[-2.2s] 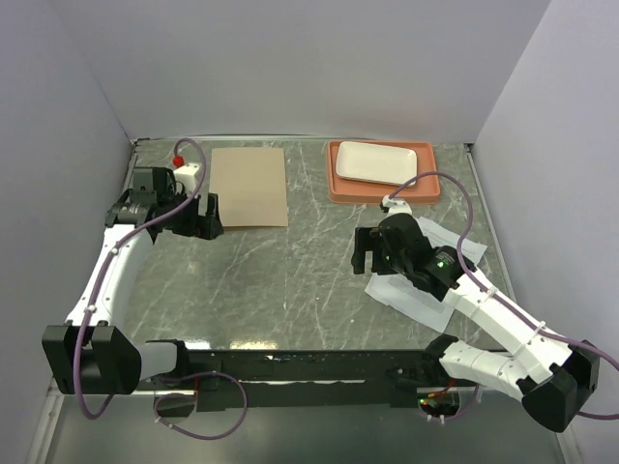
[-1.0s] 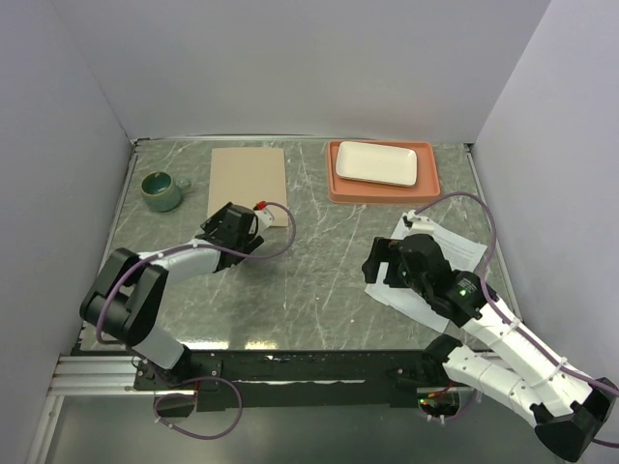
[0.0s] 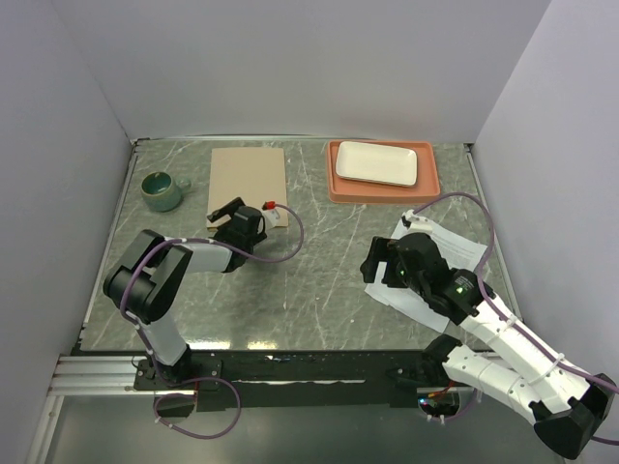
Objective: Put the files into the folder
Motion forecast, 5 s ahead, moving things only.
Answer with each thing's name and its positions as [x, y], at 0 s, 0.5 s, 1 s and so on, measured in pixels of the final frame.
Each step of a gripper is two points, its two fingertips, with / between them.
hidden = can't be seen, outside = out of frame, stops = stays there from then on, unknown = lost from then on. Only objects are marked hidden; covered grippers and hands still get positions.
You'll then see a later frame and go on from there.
tan folder: [249, 188] [249, 188] [248, 187] [246, 182] [258, 202] [267, 234] [262, 244] [261, 245] [257, 244] [253, 242] [264, 237]
robot's left gripper: [216, 211]/[233, 234] [217, 205]/[234, 228] [218, 203]/[233, 224] [227, 209]/[227, 209] [230, 211]/[230, 211] [214, 253]/[214, 253] [213, 255]/[213, 255] [218, 249]/[218, 249] [219, 246]/[219, 246] [220, 240]/[220, 240] [210, 236]/[221, 239]
robot's right gripper: [363, 266]/[394, 269] [363, 266]/[394, 269] [364, 265]/[393, 269] [369, 268]/[390, 271] [369, 267]/[389, 270] [340, 257]/[366, 261] [309, 268]/[330, 277] [290, 269]/[307, 280] [286, 275]/[297, 284] [295, 272]/[295, 272] [313, 251]/[313, 251]

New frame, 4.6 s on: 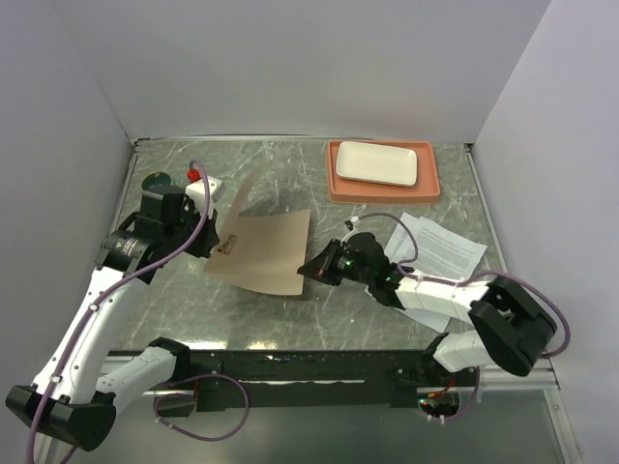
tan folder: [254, 242] [267, 236] [262, 258] [260, 275] [262, 279] [262, 279] [262, 279] [264, 279] [273, 281] [280, 282] [280, 282]
printed paper sheet: [432, 273] [432, 273] [432, 273] [432, 273] [432, 273] [432, 273] [432, 273] [432, 273] [423, 275] [398, 276] [375, 276]
stack of printed paper sheets: [423, 269] [423, 269] [423, 269] [423, 269] [423, 269] [423, 269] [423, 269] [423, 269] [414, 271] [390, 272] [364, 274]
robot's left gripper: [219, 239]/[219, 239] [201, 234]/[226, 241] [185, 231]/[219, 241] [205, 225]/[234, 238] [224, 228]/[250, 245] [219, 238]/[245, 255] [223, 250]/[246, 269] [231, 255]/[253, 274] [245, 255]/[266, 272] [253, 257]/[274, 274] [253, 257]/[273, 273]
robot's right gripper: [299, 270]/[299, 270] [318, 247]/[318, 247] [330, 264]/[330, 264] [346, 291]/[351, 292] [356, 264]/[383, 270] [361, 282]/[387, 282] [365, 287]/[377, 286] [368, 287]/[373, 287] [370, 287]/[370, 287] [336, 284]/[336, 284] [308, 309]/[314, 306]

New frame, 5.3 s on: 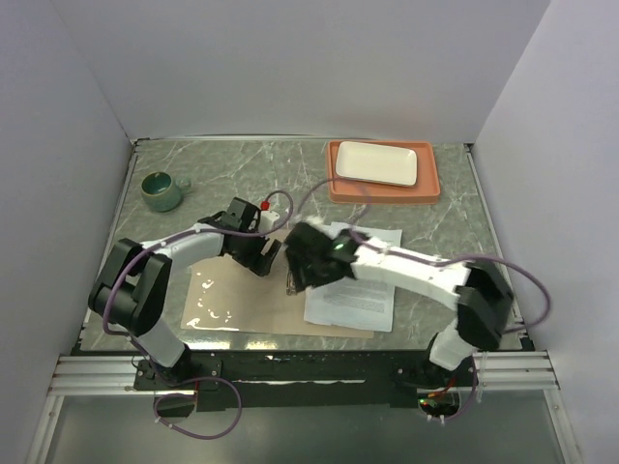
tan folder: [280, 282] [280, 282] [280, 282] [280, 282] [280, 282] [280, 282] [282, 282] [297, 282] [312, 282] [318, 282] [318, 282]
printed paper sheet: [359, 276] [359, 276] [358, 276] [355, 273] [347, 260] [310, 240] [293, 252] [296, 258] [299, 258] [296, 261] [289, 263]
stack of printed paper sheets: [346, 276] [346, 276] [346, 276] [346, 276] [346, 276] [346, 276] [347, 276] [362, 276] [376, 275] stops
robot's left gripper: [247, 258]/[268, 272] [237, 256]/[258, 269] [221, 254]/[242, 266] [213, 258]/[234, 270] [179, 253]/[202, 262] [153, 266]/[176, 277] [164, 263]/[185, 279] [186, 260]/[203, 279] [212, 269]/[225, 289] stops
robot's right gripper: [300, 285]/[323, 278] [383, 258]/[404, 264] [387, 269]/[397, 271] [390, 267]/[390, 267] [370, 243]/[370, 243] [331, 223]/[331, 223] [309, 235]/[309, 235] [310, 235]/[310, 235] [322, 235]/[322, 235] [320, 243]/[320, 243] [314, 245]/[314, 245]

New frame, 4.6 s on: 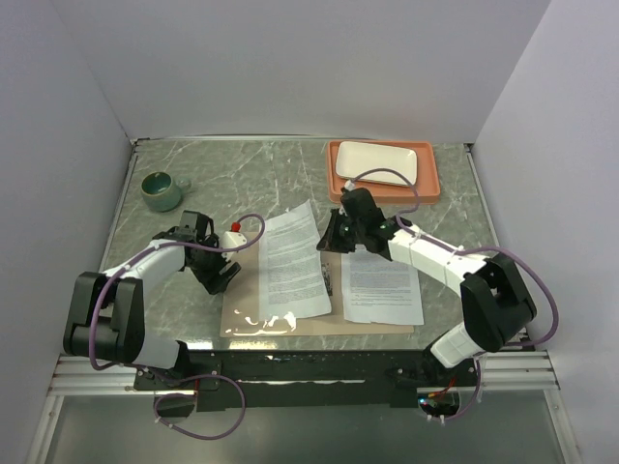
printed paper sheet: [293, 262] [287, 263] [280, 270] [272, 276] [269, 279] [270, 286] [265, 289] [269, 290] stops
robot's right gripper: [318, 247]/[318, 247] [313, 246]/[313, 246] [308, 259]/[308, 259] [300, 266]/[300, 266] [295, 267]/[295, 267] [301, 276]/[301, 276] [290, 268]/[290, 268] [298, 275]/[298, 275] [297, 279]/[297, 279] [302, 286]/[314, 291] [306, 299]/[309, 300]

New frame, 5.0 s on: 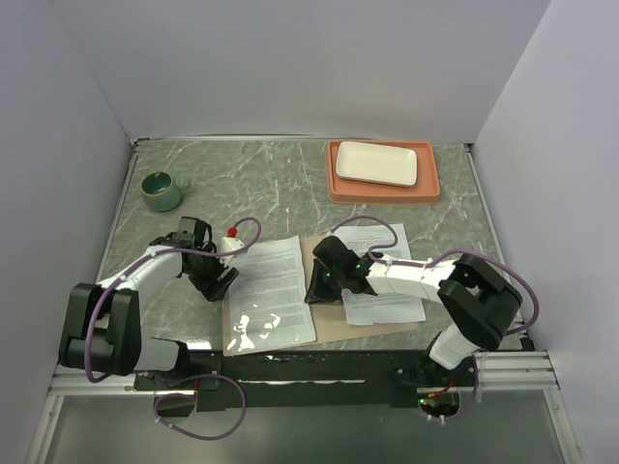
tan folder: [317, 290] [317, 290] [317, 290] [316, 292] [312, 294] [311, 294] [311, 291] [311, 289] [300, 269] [299, 263] [300, 263]
printed paper sheet: [270, 295] [270, 295] [269, 294] [265, 297] [262, 298] [261, 298] [260, 295] [259, 292] [251, 268] [252, 260] [252, 260]
stack of printed paper sheets: [377, 274] [377, 274] [377, 274] [376, 276] [374, 280] [373, 280] [373, 279] [372, 278] [363, 264] [362, 259] [363, 259]
robot's left gripper: [210, 280]/[223, 297] [210, 281]/[223, 298] [209, 282]/[223, 299] [209, 283]/[223, 300] [208, 272]/[222, 287] [231, 246]/[243, 258] [233, 256]/[245, 268] [231, 253]/[244, 266] [229, 256]/[242, 269] [244, 257]/[261, 274] [259, 228]/[282, 250]
robot's right gripper: [306, 299]/[309, 300] [304, 305]/[305, 305] [305, 303]/[305, 303] [300, 307]/[300, 307] [293, 308]/[308, 310] [309, 292]/[326, 291] [314, 293]/[329, 291] [316, 287]/[320, 287] [305, 264]/[308, 265] [292, 254]/[313, 258] [328, 250]/[328, 250]

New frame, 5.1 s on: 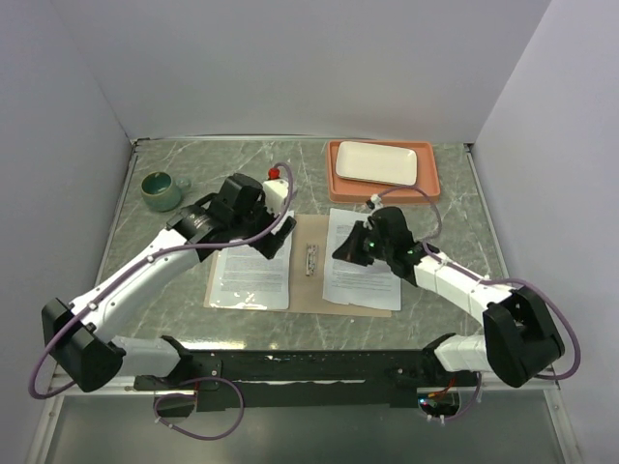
robot's left gripper: [256, 220]/[282, 243] [233, 194]/[245, 201] [246, 229]/[263, 241] [269, 247]/[284, 258] [289, 258]/[296, 263] [302, 261]/[306, 263] [303, 263]/[306, 265] [296, 265]/[302, 268] stops
robot's right gripper: [333, 254]/[333, 254] [341, 241]/[341, 241] [336, 255]/[336, 255] [321, 265]/[321, 265] [312, 263]/[312, 263] [312, 270]/[316, 271] [310, 270]/[312, 270] [308, 270]/[308, 270] stops

